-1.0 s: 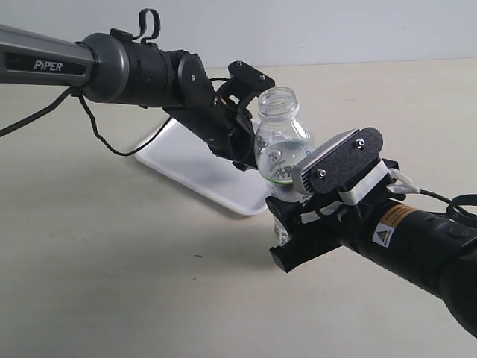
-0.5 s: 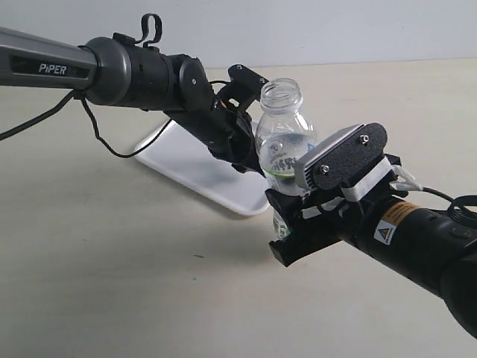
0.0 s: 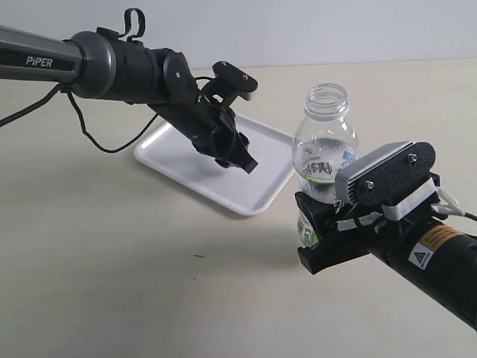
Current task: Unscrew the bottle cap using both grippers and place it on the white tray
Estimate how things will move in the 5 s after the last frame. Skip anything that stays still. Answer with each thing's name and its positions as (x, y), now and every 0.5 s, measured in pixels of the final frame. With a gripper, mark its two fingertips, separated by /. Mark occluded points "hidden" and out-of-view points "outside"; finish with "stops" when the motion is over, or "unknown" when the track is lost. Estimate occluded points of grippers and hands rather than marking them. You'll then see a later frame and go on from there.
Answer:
clear plastic bottle: (323, 169) (323, 173) (323, 173) (324, 169) (322, 176) (319, 184) (318, 187) stops
robot's left gripper: (226, 147)/(244, 163) (223, 152)/(239, 169) (218, 141)/(245, 172) (219, 111)/(250, 140) (213, 111)/(235, 130) (217, 113)/(217, 114) (217, 112)/(217, 113) (187, 76)/(188, 77) (101, 71)/(102, 71) outside outside
robot's right gripper: (298, 195)/(341, 171) (298, 200)/(341, 176) (298, 200)/(341, 176) (298, 196)/(341, 174) (290, 207)/(332, 185) (290, 207)/(332, 187) (285, 228)/(337, 204) (297, 258)/(351, 232) (324, 276)/(374, 250) (323, 263)/(370, 238) (323, 261)/(369, 237)

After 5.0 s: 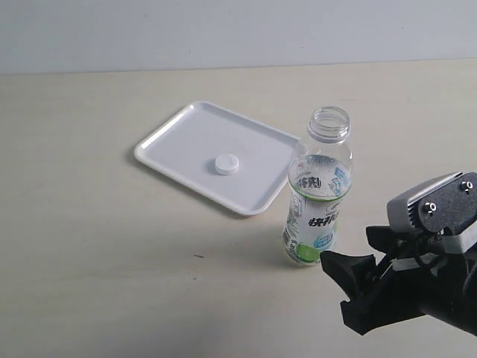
robot's right gripper: (323, 261)/(369, 237) (351, 203)/(400, 178) outside outside outside outside outside outside outside stops

